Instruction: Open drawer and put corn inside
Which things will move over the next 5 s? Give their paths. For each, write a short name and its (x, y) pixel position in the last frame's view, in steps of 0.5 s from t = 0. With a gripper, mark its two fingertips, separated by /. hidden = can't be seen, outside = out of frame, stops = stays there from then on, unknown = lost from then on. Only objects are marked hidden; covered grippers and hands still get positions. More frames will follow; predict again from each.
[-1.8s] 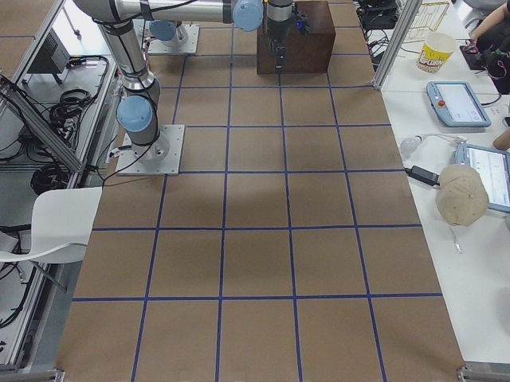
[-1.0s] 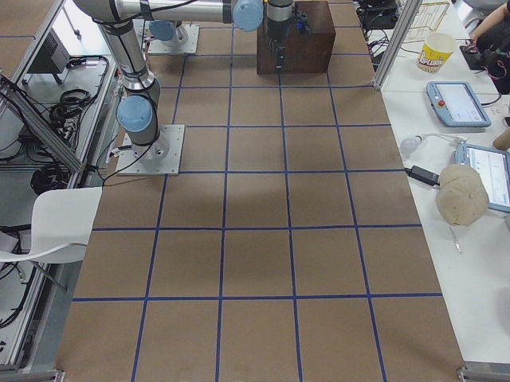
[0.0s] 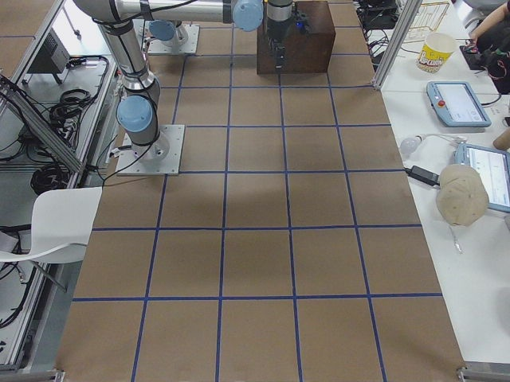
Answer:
robot's left gripper: outside/(263, 7) outside/(266, 2) outside outside outside (276, 5)/(276, 8) (276, 12)/(278, 14) (278, 16)/(280, 17) (278, 18)/(281, 19) (280, 20)/(282, 21) (280, 22)/(282, 23)

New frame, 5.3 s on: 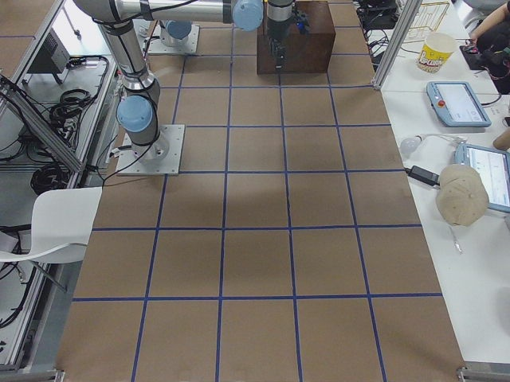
robot's left gripper: (280, 23)/(281, 24) (278, 25)/(280, 26) (279, 24)/(281, 26) (279, 23)/(280, 25) (279, 22)/(280, 24) (280, 21)/(281, 23) (280, 20)/(281, 22) (280, 17)/(281, 19) (280, 15)/(280, 17) stops

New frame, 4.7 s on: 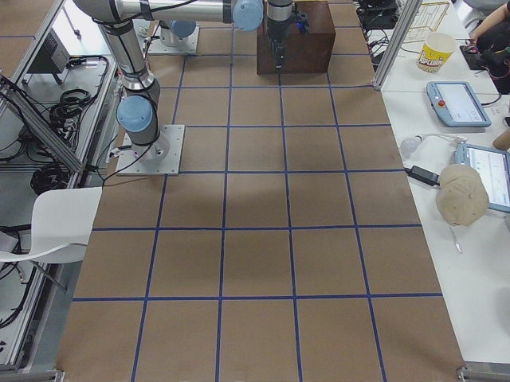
robot's left gripper: (279, 13)/(280, 15) (279, 11)/(280, 14) (279, 8)/(279, 10) outside outside outside/(272, 5) (269, 8)/(271, 13) (269, 12)/(271, 18) (269, 13)/(271, 20) (271, 17)/(272, 20) (274, 14)/(275, 16)

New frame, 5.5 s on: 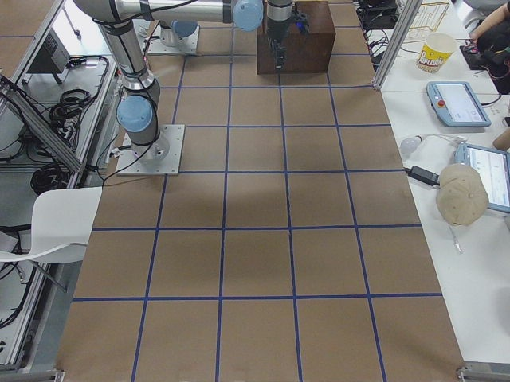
robot's left gripper: outside/(282, 1) outside outside (287, 4)/(287, 6) (285, 13)/(285, 15) (284, 16)/(284, 17) (285, 19)/(286, 21) (285, 20)/(286, 23) (285, 16)/(287, 21) (285, 8)/(287, 14) outside/(285, 4)

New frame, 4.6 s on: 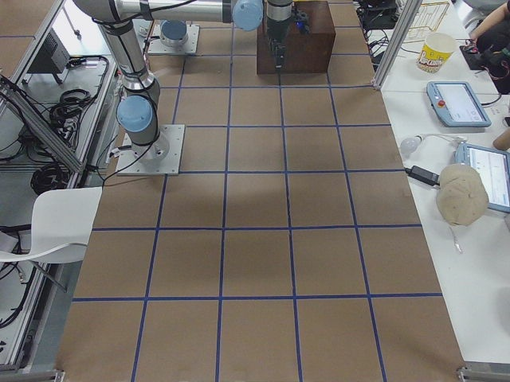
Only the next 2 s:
robot's left gripper: (285, 7)/(287, 12) outside/(285, 3) outside/(283, 5) (276, 0)/(276, 8) outside/(270, 8)

